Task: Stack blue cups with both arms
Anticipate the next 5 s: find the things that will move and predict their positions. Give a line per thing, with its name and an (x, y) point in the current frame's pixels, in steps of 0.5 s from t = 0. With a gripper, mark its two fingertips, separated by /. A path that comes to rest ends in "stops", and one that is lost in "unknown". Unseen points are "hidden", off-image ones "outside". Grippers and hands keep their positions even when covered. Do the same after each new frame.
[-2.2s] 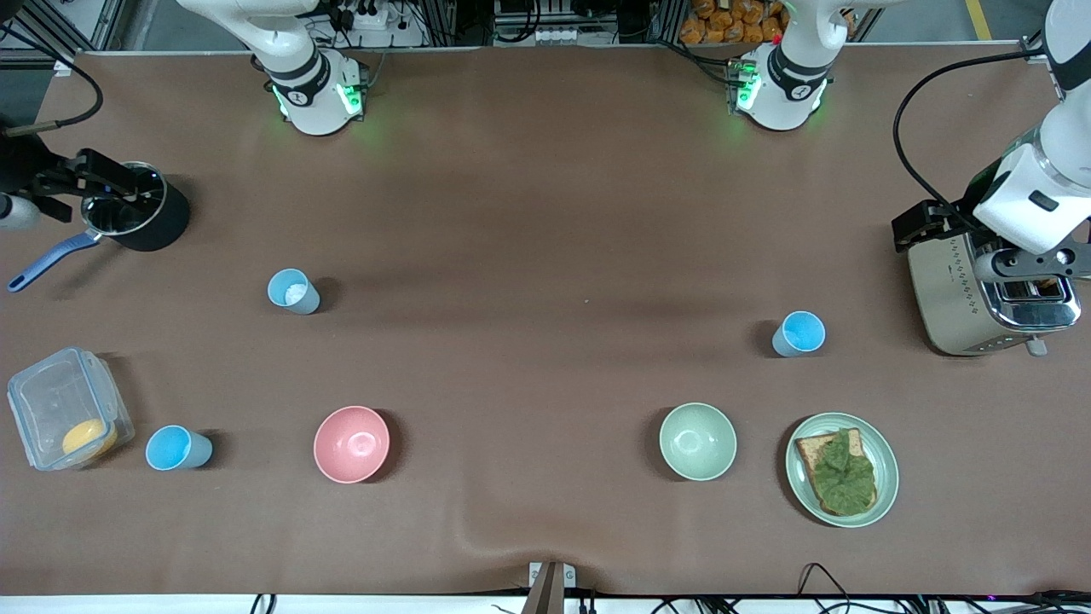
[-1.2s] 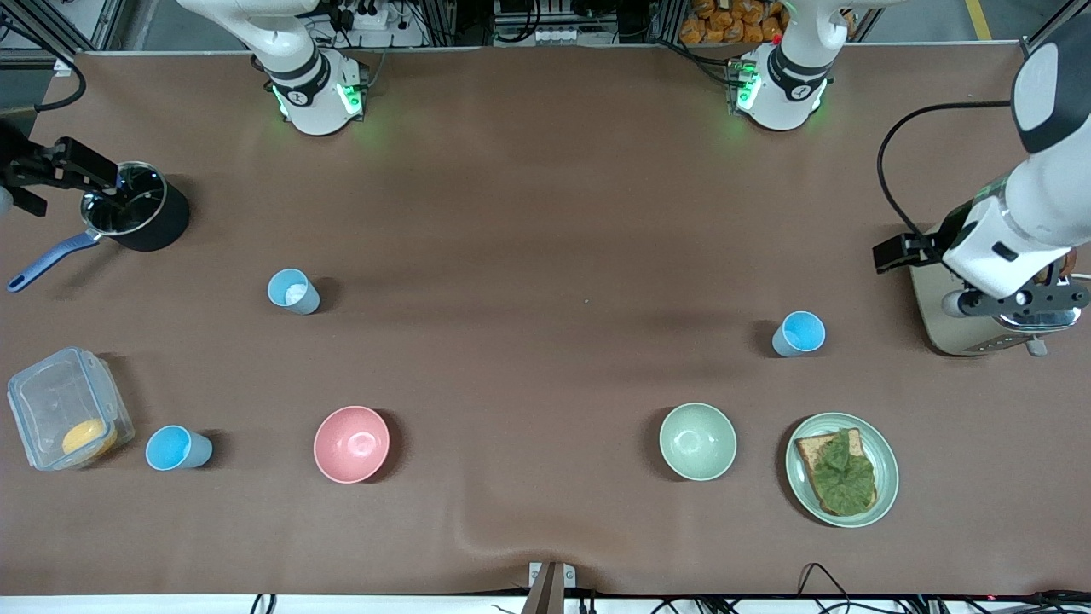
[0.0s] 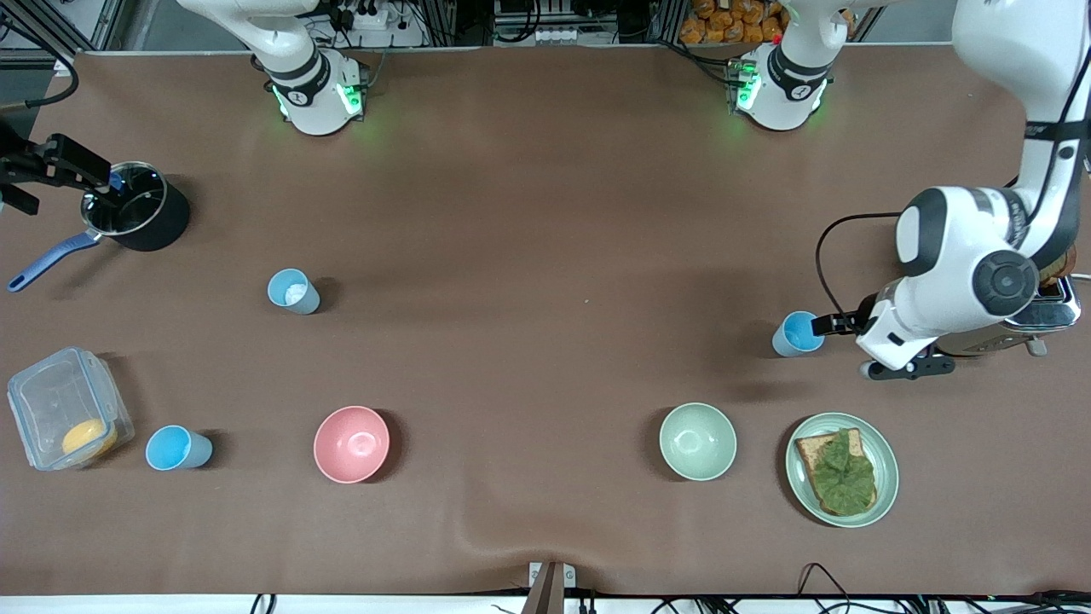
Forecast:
pale blue cup: (293, 292) (293, 292) (293, 292) (293, 292) (293, 292) (293, 292) (294, 292) (300, 294) (338, 296) (418, 289) (498, 283)
bright blue cup: (798, 334) (798, 334) (798, 334) (809, 337) (820, 334) (832, 287) (824, 251) stops
robot's left gripper: (818, 331)/(867, 326) (806, 335)/(851, 330) (807, 334)/(835, 331) (818, 334)/(820, 334) (840, 334)/(842, 334) (859, 283)/(861, 283) (851, 247)/(853, 247) (847, 255)/(849, 255) stops
robot's right gripper: (39, 207)/(114, 199) (18, 204)/(93, 200) (62, 228)/(130, 222) (155, 279)/(212, 271) (218, 294)/(266, 287) (228, 298)/(272, 290) (246, 299)/(278, 293) (281, 297)/(283, 297) (311, 310)/(312, 309) (443, 284)/(445, 283) (515, 273)/(516, 273)

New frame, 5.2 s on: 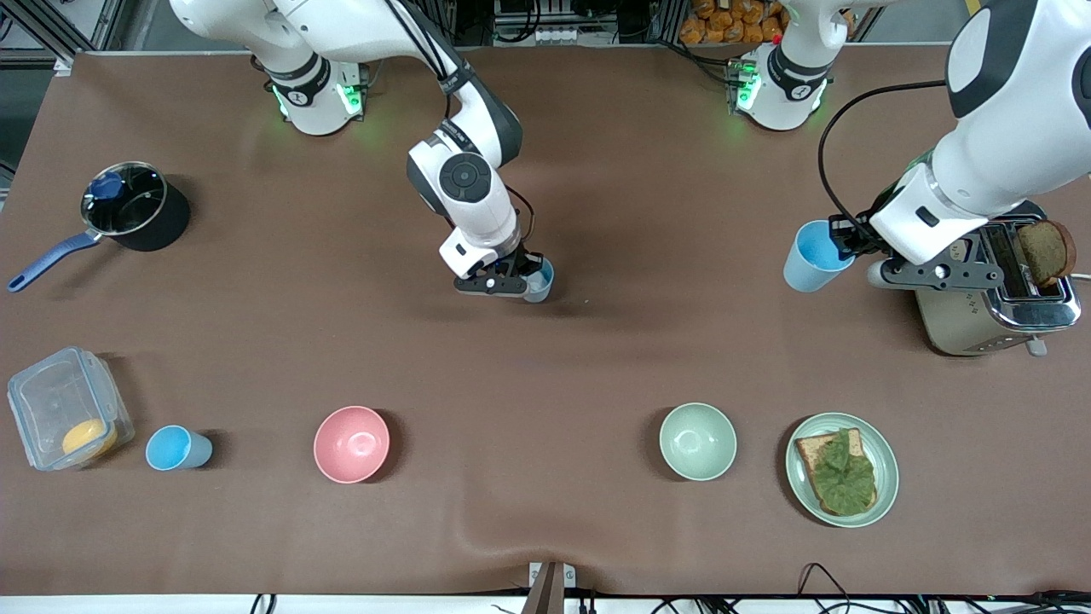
bright blue cup: (817, 256) (756, 251) (695, 246) (613, 244) (564, 250) (548, 258) (539, 268) (535, 271) stops
robot's left gripper: (842, 255)/(844, 255) (829, 253)/(831, 253) (739, 242)/(741, 242) (634, 242)/(636, 242) (582, 245)/(584, 245) (567, 246)/(569, 246) (560, 260)/(562, 260) (554, 272)/(556, 272) (548, 270)/(550, 270) stops
robot's right gripper: (515, 278)/(517, 279) (482, 288)/(520, 292) (380, 297)/(435, 301) (218, 258)/(278, 253) (96, 212)/(158, 206) (71, 217)/(138, 214) (56, 216)/(127, 214) stops

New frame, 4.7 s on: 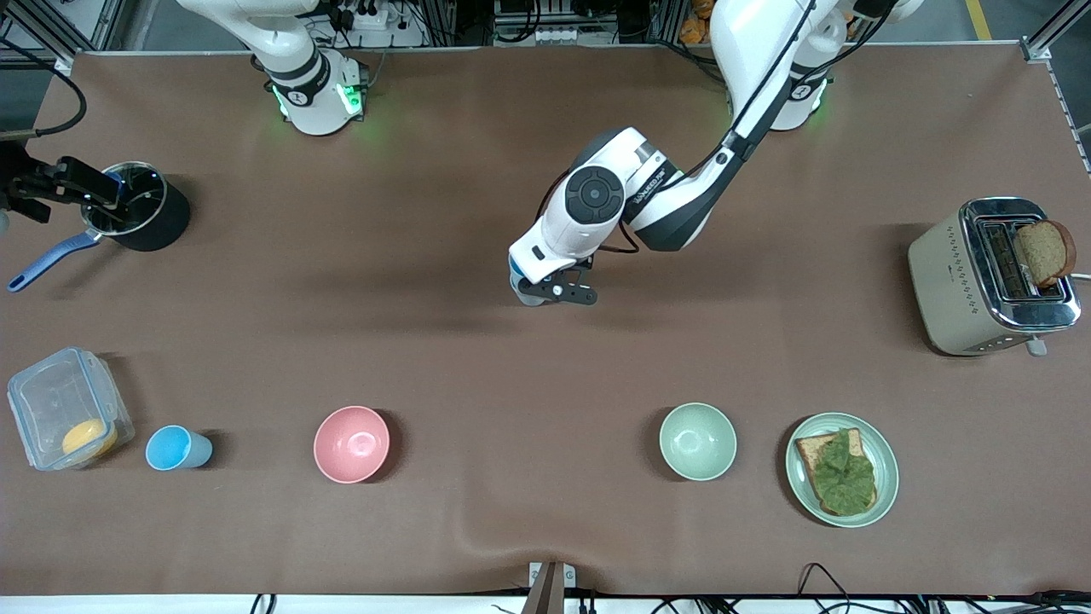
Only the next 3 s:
robot's left gripper: (545, 265)/(547, 265) (538, 264)/(555, 267) (541, 265)/(593, 273) (679, 273)/(740, 269) (807, 299)/(866, 282) (847, 302)/(907, 286) (894, 264)/(962, 254)

